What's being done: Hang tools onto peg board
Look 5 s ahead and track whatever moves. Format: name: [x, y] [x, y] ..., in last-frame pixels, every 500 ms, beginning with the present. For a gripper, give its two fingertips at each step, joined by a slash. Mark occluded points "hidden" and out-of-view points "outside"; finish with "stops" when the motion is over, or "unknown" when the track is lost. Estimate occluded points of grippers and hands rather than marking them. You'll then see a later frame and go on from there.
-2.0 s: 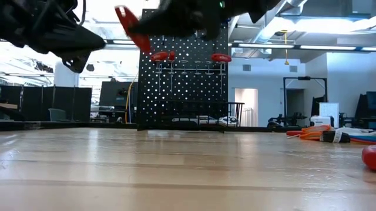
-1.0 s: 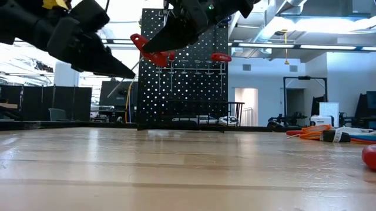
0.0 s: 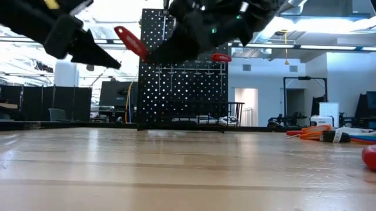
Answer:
red T-handle hex key: [124, 54] [143, 37] [163, 21] [175, 25] [182, 45] [184, 41] [185, 49] [185, 61] [185, 68] stops
robot's left gripper: [120, 65]/[120, 65] [125, 28]/[125, 28] [120, 39]/[121, 39] [103, 69]/[106, 69] [106, 79]/[108, 80] [106, 79]/[108, 80] [106, 79]/[108, 80] [106, 79]/[108, 81] [105, 82]/[107, 83] [132, 78]/[131, 79] [160, 74]/[158, 75]
robot's right gripper: [149, 59]/[148, 63] outside/[135, 7] [144, 9]/[145, 10] [193, 14]/[194, 15] [186, 34]/[187, 35] [188, 25]/[190, 26] [190, 40]/[191, 40] [186, 52]/[189, 52] [193, 18]/[197, 21] [339, 50]/[315, 61] outside

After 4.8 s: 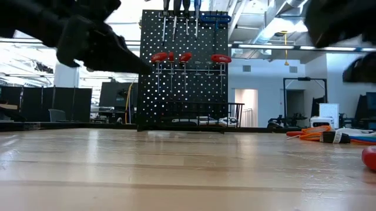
red T-handle hex key: [371, 158] [363, 157] [265, 74] [233, 20] [235, 18] [235, 19] [235, 20] [230, 22] [222, 38] [198, 57] [197, 56]
robot's left gripper: [152, 70]/[151, 72] [164, 74]/[162, 75] [159, 69]/[153, 69] outside outside outside outside outside [216, 6]/[215, 4] [193, 38]/[193, 37] [194, 32]/[195, 30]
robot's right gripper: outside outside [252, 89]/[252, 89] outside outside outside outside outside [217, 48]/[210, 57] [236, 70]/[234, 74] [212, 37]/[210, 43]

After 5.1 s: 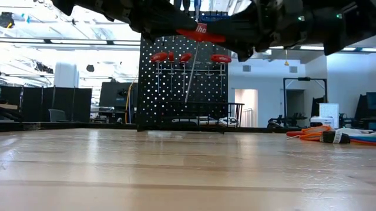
red T-handle hex key: [197, 54] [206, 43] [204, 17] [198, 39] [198, 57] [198, 63] [198, 67] stops
red T-handle hex key: [300, 134] [300, 134] [300, 134] [300, 134] [300, 134] [300, 134] [300, 134] [300, 134] [282, 135] [202, 135] [176, 133]
robot's left gripper: [195, 31]/[195, 29] [187, 48]/[188, 45] [153, 106]/[153, 105] [151, 108]/[150, 107] [151, 108]/[150, 107] [151, 109]/[150, 108] [148, 109]/[147, 109] [153, 105]/[152, 104] [154, 104]/[152, 104] [157, 99]/[156, 99] [157, 121]/[161, 121]
robot's right gripper: [207, 31]/[205, 38] [205, 43]/[205, 45] outside [197, 27]/[199, 27] [199, 47]/[201, 47] [196, 46]/[202, 48] [223, 20]/[224, 24] [301, 110]/[307, 107] [307, 139]/[312, 136] [253, 126]/[254, 126] [226, 136]/[226, 135]

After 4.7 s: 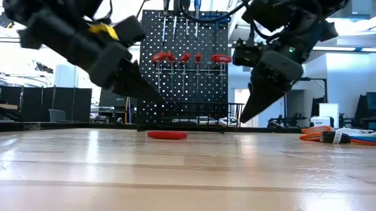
red T-handle hex key: [167, 135] [181, 132] [185, 133] [182, 135] [180, 138] [161, 97] [160, 80] [159, 81] [159, 77] [160, 73] [158, 73]
robot's left gripper: [160, 99]/[161, 101] [158, 134]/[160, 134] [178, 116]/[176, 114] [172, 136]/[162, 140] [170, 154]/[165, 158] [151, 83]/[151, 88] [148, 62]/[148, 68] [149, 62]/[148, 68] [148, 60]/[148, 65] [150, 57]/[150, 63] [149, 56]/[149, 62]
robot's right gripper: [243, 120]/[243, 120] [223, 142]/[223, 140] [217, 137]/[217, 136] [217, 136]/[217, 135] [215, 135]/[215, 134] [193, 102]/[196, 105] [166, 58]/[170, 73] [161, 58]/[162, 63] [162, 55]/[164, 69] [161, 52]/[163, 64] [161, 52]/[162, 62]

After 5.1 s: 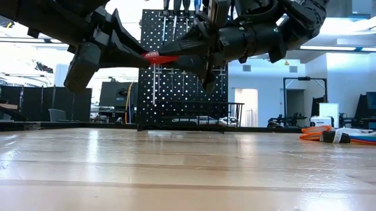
red T-handle hex key: [158, 73] [155, 76] [185, 61] [213, 28] [210, 47] [210, 65] [209, 66] stops
robot's left gripper: [149, 56]/[149, 62] [149, 55]/[149, 67] [136, 83]/[138, 94] [135, 96]/[136, 106] [135, 96]/[135, 106] [135, 96]/[135, 106] [134, 96]/[136, 106] [130, 104]/[131, 109] [157, 45]/[157, 45] [122, 35]/[122, 35] [109, 44]/[109, 44]
robot's right gripper: [161, 52]/[162, 61] [161, 54]/[162, 58] [197, 38]/[199, 39] [213, 9]/[215, 9] [212, 31]/[215, 32] [210, 50]/[213, 51] [210, 28]/[218, 30] [264, 44]/[265, 50] [283, 44]/[283, 45] [322, 0]/[322, 0] [326, 17]/[326, 17]

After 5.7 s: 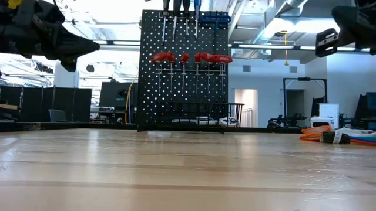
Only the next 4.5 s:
robot's right gripper: [334, 12]/[334, 13] [328, 31]/[327, 31] [303, 50]/[302, 50] stops

